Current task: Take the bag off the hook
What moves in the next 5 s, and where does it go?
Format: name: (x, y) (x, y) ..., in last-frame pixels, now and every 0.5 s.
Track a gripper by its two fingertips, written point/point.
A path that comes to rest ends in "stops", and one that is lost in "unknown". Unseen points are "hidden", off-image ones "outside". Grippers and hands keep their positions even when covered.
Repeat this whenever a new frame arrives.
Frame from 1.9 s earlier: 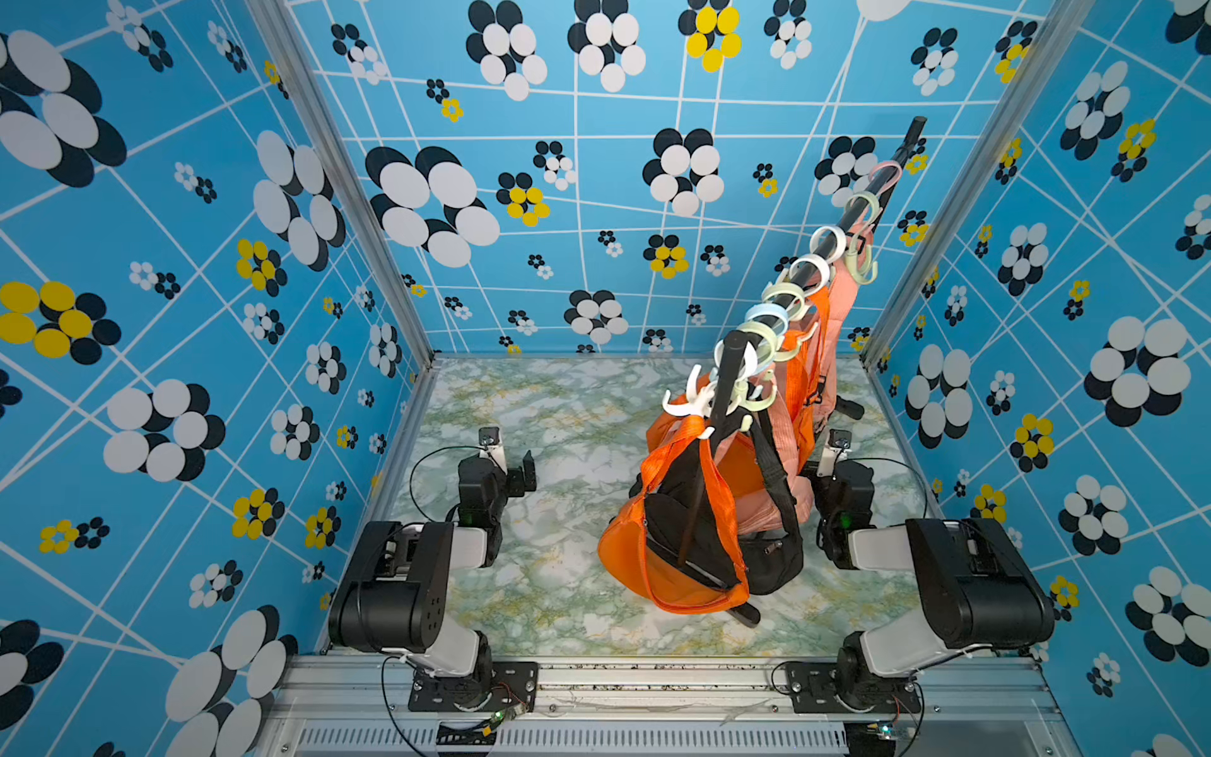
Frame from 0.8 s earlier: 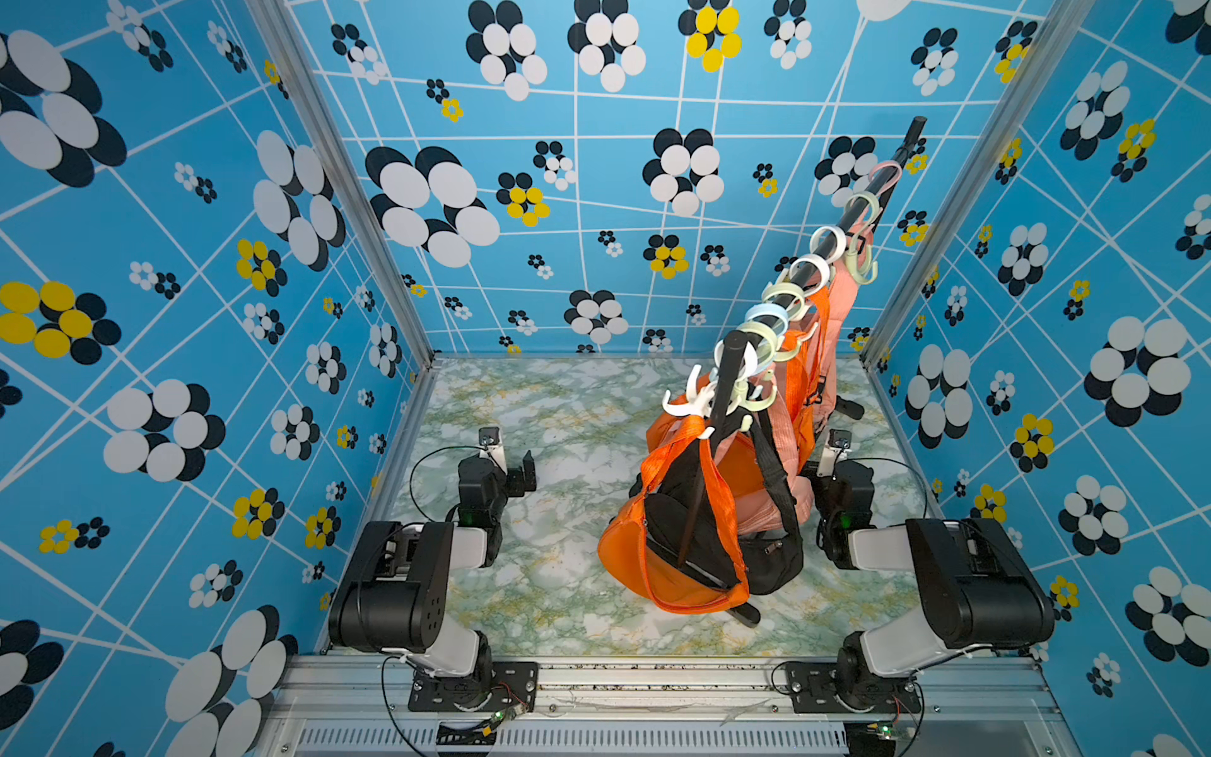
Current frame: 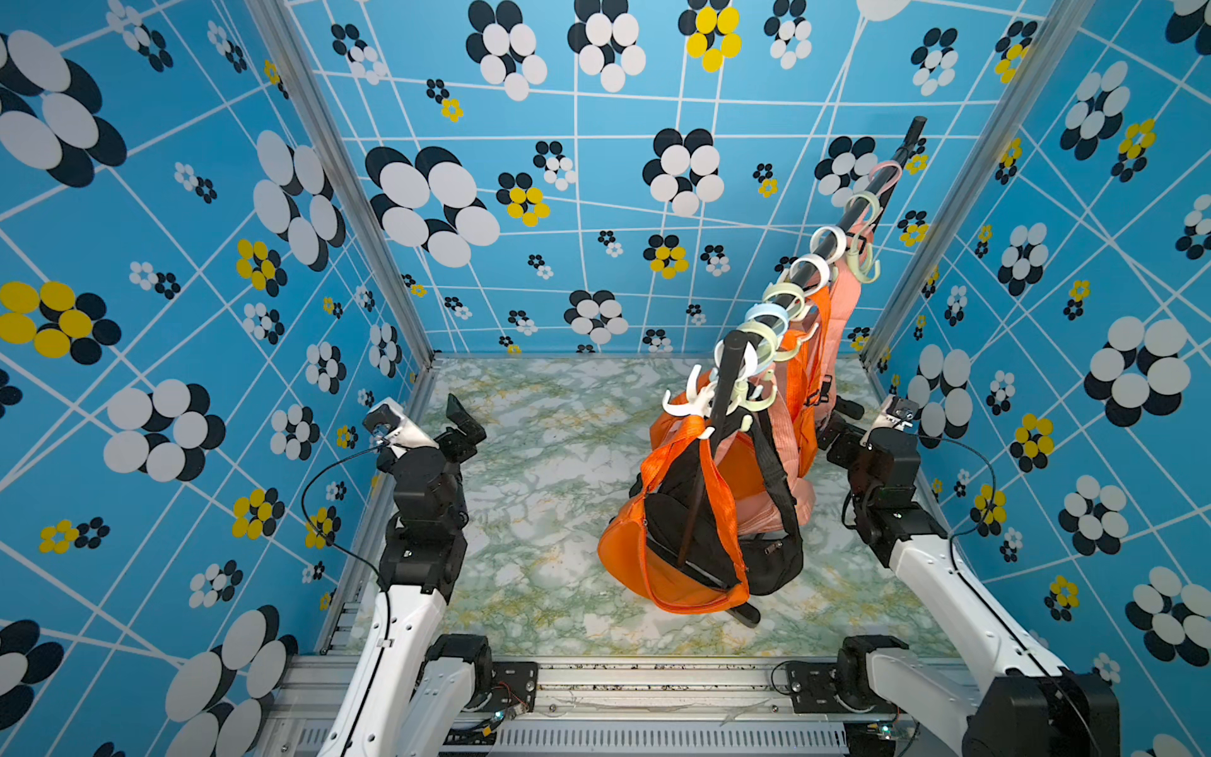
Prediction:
black rack with hooks: (789, 384) (789, 384) (789, 384) (789, 384) (789, 383) (762, 367) (717, 340) (672, 314) stops
orange sling bag: (666, 539) (666, 539) (666, 539) (666, 539) (669, 540) (639, 515) (584, 471) (530, 428) (533, 443) stops
black sling bag: (689, 519) (689, 519) (689, 519) (689, 519) (692, 519) (663, 494) (609, 453) (556, 413) (556, 420) (558, 422) (568, 416)
black sling bag: (766, 526) (766, 526) (766, 526) (766, 526) (769, 525) (733, 501) (670, 462) (607, 424) stops
pink sling bag: (768, 477) (768, 477) (768, 477) (768, 477) (771, 476) (740, 458) (687, 428) (634, 399) (634, 410) stops
orange sling bag: (780, 407) (780, 407) (780, 407) (780, 407) (780, 407) (753, 394) (707, 373) (662, 352) (669, 371) stops
pink sling bag: (815, 360) (815, 360) (815, 360) (815, 360) (815, 360) (791, 350) (749, 335) (708, 320) (723, 343) stops
pink sling bag: (829, 337) (829, 337) (829, 337) (829, 337) (829, 337) (812, 333) (783, 328) (755, 322) (771, 331) stops
robot's left gripper: (405, 428)/(452, 399) (432, 384)/(469, 359) (620, 348)/(665, 381) (696, 388)/(715, 430) (727, 385)/(736, 404) (686, 356)/(697, 371) (548, 288)/(561, 293) (507, 257)/(525, 261) (483, 270)/(527, 280) (482, 326)/(527, 332) (518, 365)/(555, 361)
robot's right gripper: (835, 415)/(885, 436) (818, 367)/(852, 375) (801, 353)/(830, 358) (797, 363)/(823, 368) (800, 363)/(825, 368) (815, 361)/(843, 368) (823, 334)/(856, 341) (820, 270)/(865, 278) (809, 286)/(847, 293) (812, 278)/(841, 284) (818, 279)/(827, 282)

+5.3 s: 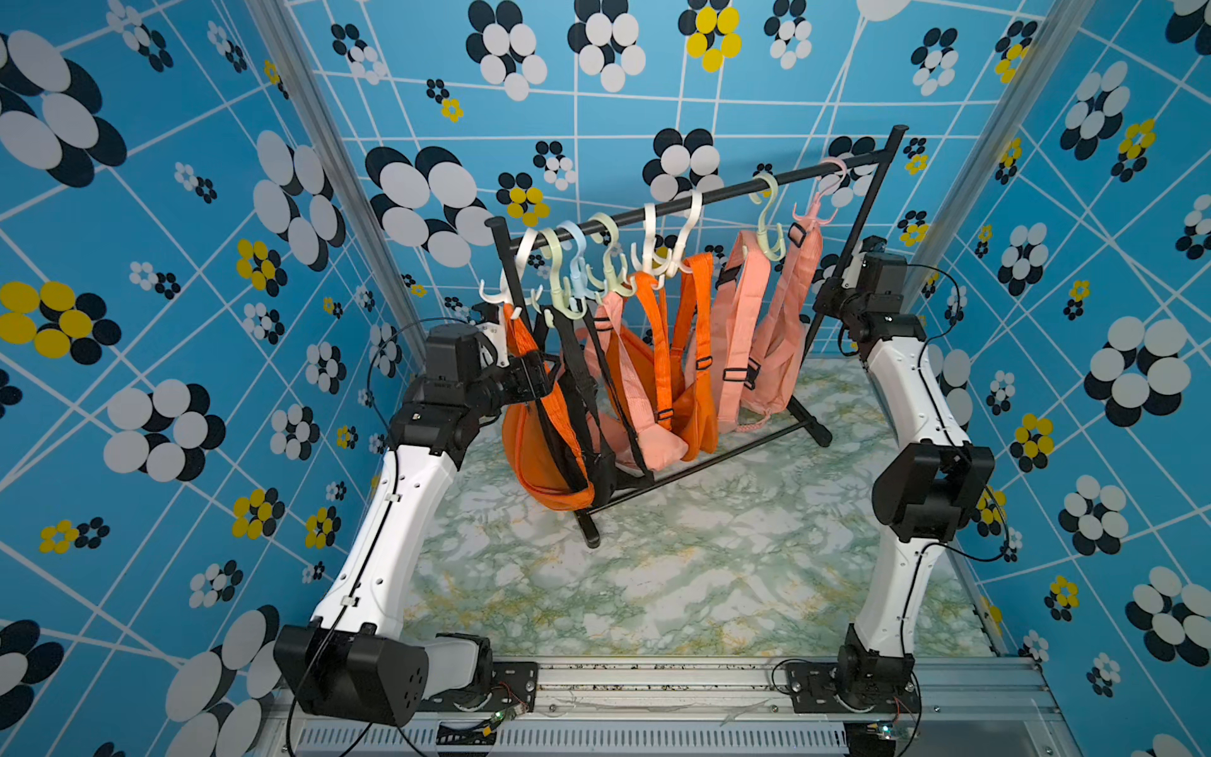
black rack with hooks: (675, 322) (696, 308) (682, 293) (674, 288) stops
orange sling bag: (541, 433) (528, 384) (517, 355) (508, 354) (505, 354) (503, 346) (502, 346) (503, 346) (515, 361) (530, 379) (539, 392)
black sling bag: (577, 411) (564, 388) (551, 364) (545, 356) (542, 368) (541, 387) (538, 369) (542, 371) (542, 368) stops
black sling bag: (605, 411) (587, 394) (575, 369) (568, 360) stops
pink sling bag: (638, 409) (617, 396) (604, 369) (597, 358) stops
orange sling bag: (672, 371) (662, 369) (649, 347) (641, 337) stops
pink sling bag: (730, 350) (730, 361) (715, 346) (705, 337) stops
robot's left gripper: (529, 366)/(559, 361) (522, 315)/(552, 310) (514, 277)/(542, 270) (499, 285)/(538, 273) (481, 322)/(525, 310) (491, 380)/(535, 367) (484, 387)/(525, 371) (506, 382)/(524, 374) (517, 371)/(517, 371) (537, 345)/(538, 345) (569, 349)/(569, 349)
robot's right gripper: (824, 286)/(834, 289) (840, 305)/(849, 308) (829, 301)/(837, 304) (795, 297)/(826, 310) (805, 321)/(847, 338) (789, 371)/(827, 386) (759, 366)/(791, 370) (711, 365)/(739, 362) (689, 361)/(714, 356) (586, 402)/(612, 386) (559, 393)/(579, 380)

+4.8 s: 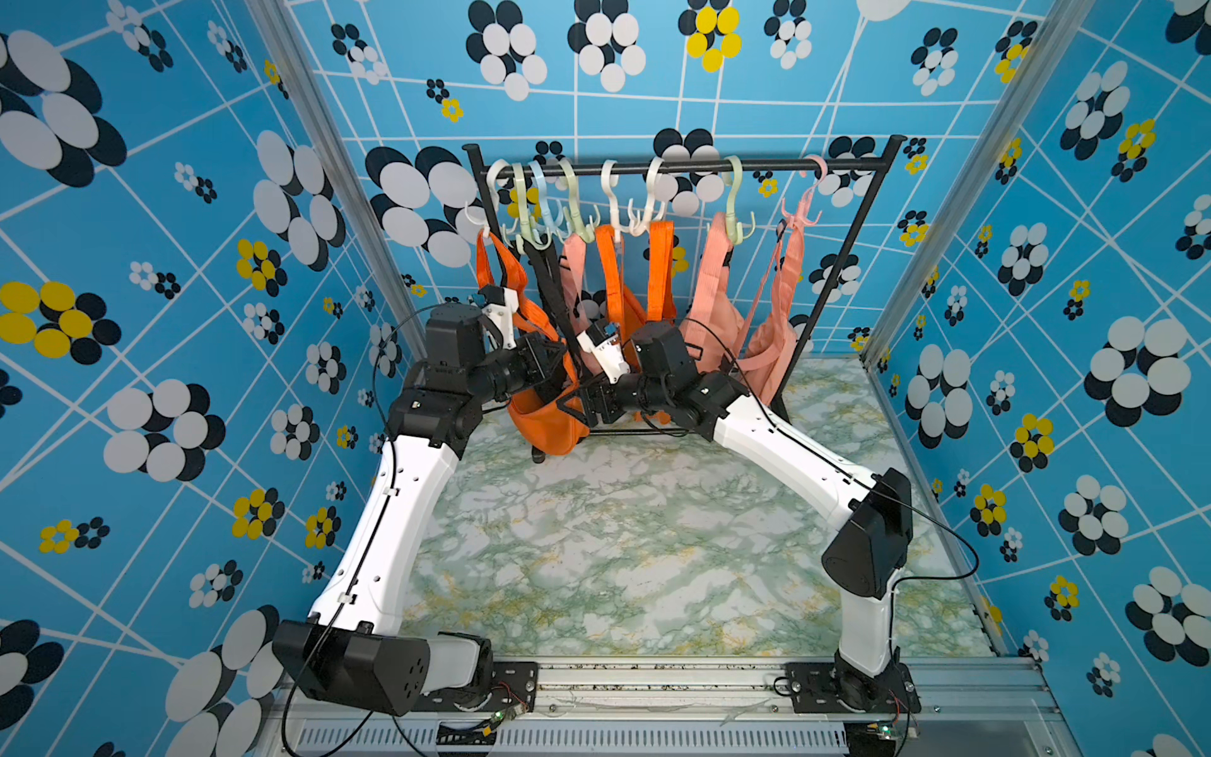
orange sling bag: (539, 392) (538, 392) (550, 392) (562, 386) (562, 379) (552, 383) (516, 436) (513, 467) (518, 456) (503, 484) (501, 499)
robot's left gripper: (564, 348)/(565, 348) (545, 349)/(569, 338) (446, 335)/(492, 313) (470, 298)/(490, 290) (488, 278)/(489, 278) (484, 236)/(484, 236) (433, 319)/(433, 319) (444, 392)/(444, 391) (455, 405)/(472, 397) (430, 420)/(447, 410) (433, 424)/(457, 409)
robot's right gripper: (558, 403)/(584, 386) (566, 386)/(568, 385) (594, 370)/(595, 370) (615, 363)/(616, 363) (620, 361)/(622, 361) (619, 342)/(620, 341) (581, 413)/(582, 413) (576, 487)/(577, 487) (585, 476)/(586, 476) (557, 462)/(558, 463) (571, 468)/(572, 469)

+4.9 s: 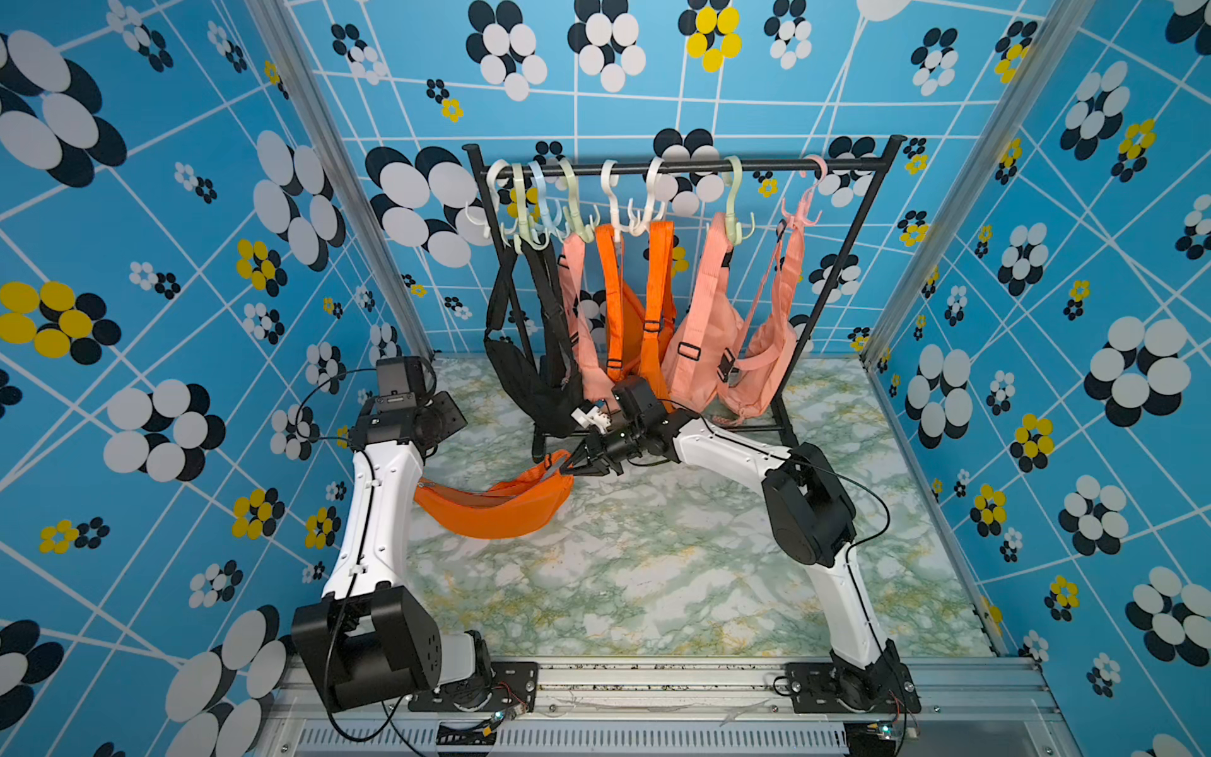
orange sling bag: (496, 505) (524, 473) (522, 477) (512, 483) (501, 490) (490, 496) (498, 486) (506, 477) stops
robot's left gripper: (432, 424)/(455, 409) (443, 426)/(463, 413) (450, 436)/(474, 419) (438, 416)/(469, 397) (432, 409)/(463, 393) (438, 407)/(463, 395) (444, 398)/(468, 386) (454, 402)/(477, 389) (455, 417)/(487, 399) (470, 410)/(474, 408) (471, 410)/(475, 407)
robot's right gripper: (561, 471)/(562, 471) (594, 474)/(595, 475) (593, 469)/(597, 474) (590, 459)/(613, 474) (583, 468)/(609, 471) (558, 452)/(565, 454) (550, 455)/(550, 455) (581, 463)/(582, 465) (591, 457)/(591, 458) (591, 453)/(591, 454) (586, 437)/(589, 459)

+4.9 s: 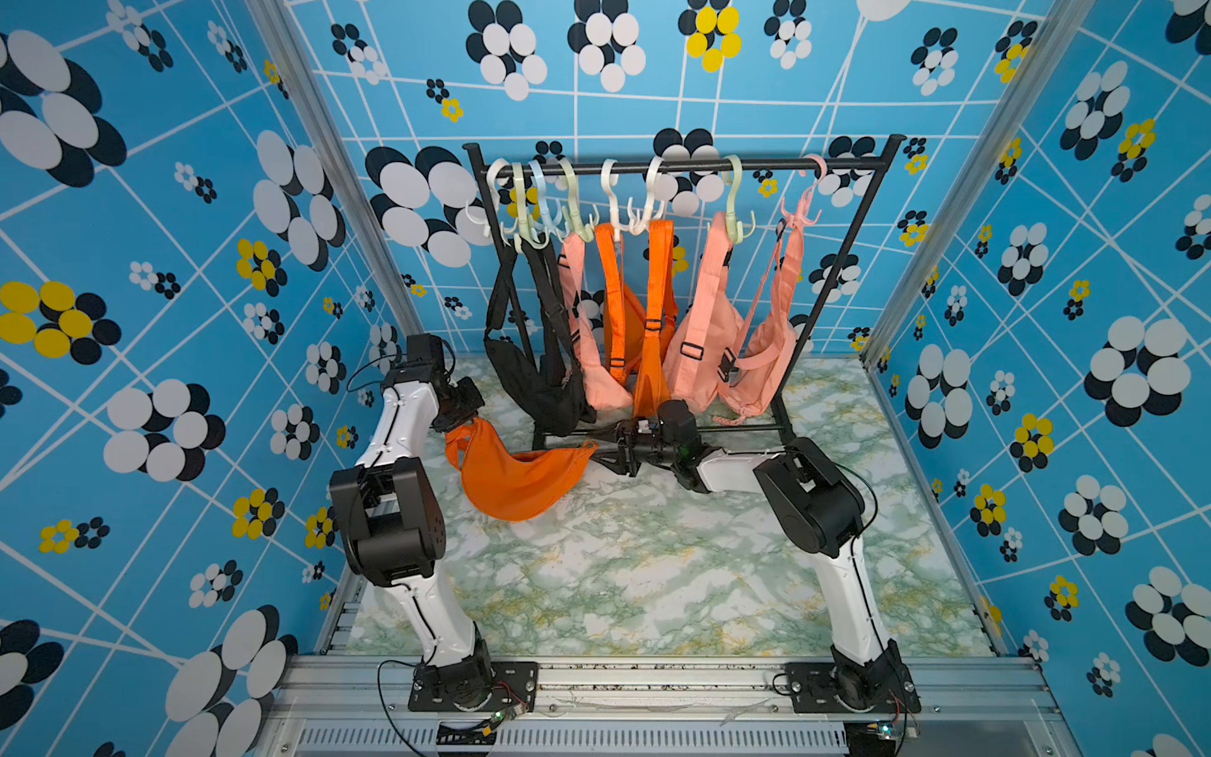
black sling bag: (532, 361) (532, 361) (532, 361) (532, 361) (550, 373) (568, 384) (587, 396) (593, 389) (601, 380) (607, 373) (615, 372)
robot's left gripper: (472, 409)/(475, 407) (448, 408)/(483, 388) (426, 402)/(467, 377) (456, 393)/(491, 369) (470, 386)/(499, 362) (473, 391)/(500, 365) (482, 373)/(516, 349) (524, 350)/(558, 332) (511, 344)/(550, 327) (514, 343)/(552, 326) (506, 357)/(540, 337)
robot's right gripper: (587, 435)/(589, 455) (585, 453)/(596, 477) (607, 437)/(635, 456) (595, 395)/(626, 386) (558, 360)/(586, 345) (565, 360)/(566, 359) (587, 326)/(588, 326) (604, 330)/(604, 331) (635, 313)/(635, 314) (644, 312)/(644, 312) (663, 305)/(663, 305)

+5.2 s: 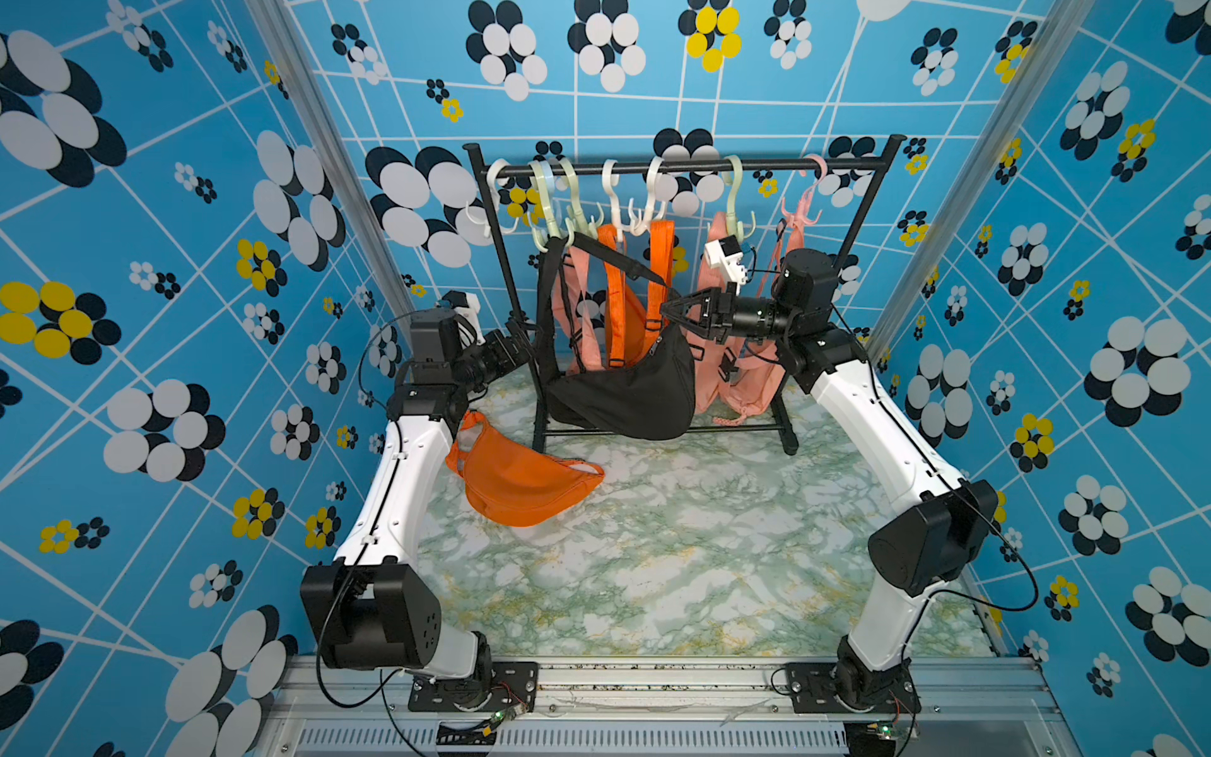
black sling bag: (619, 373) (617, 380) (618, 377) (603, 356) (576, 317) (548, 303) (566, 291) (601, 278) (581, 294) (536, 379) (475, 509)
robot's left gripper: (508, 349)/(541, 330) (546, 339)/(576, 323) (565, 329)/(566, 329) (551, 293)/(552, 293) (517, 224)/(517, 224) (504, 150)/(506, 150) (519, 170)/(522, 169) (511, 189)/(512, 188) (503, 167)/(504, 167) (455, 269)/(459, 269) (346, 392)/(353, 387)
robot's right gripper: (662, 308)/(662, 308) (660, 322)/(660, 322) (664, 325)/(665, 326) (634, 278)/(634, 279) (615, 239)/(615, 239) (589, 270)/(589, 269) (646, 229)/(647, 229) (671, 166)/(672, 166) (619, 194)/(620, 194) (572, 328)/(573, 327) (526, 504)/(527, 503)

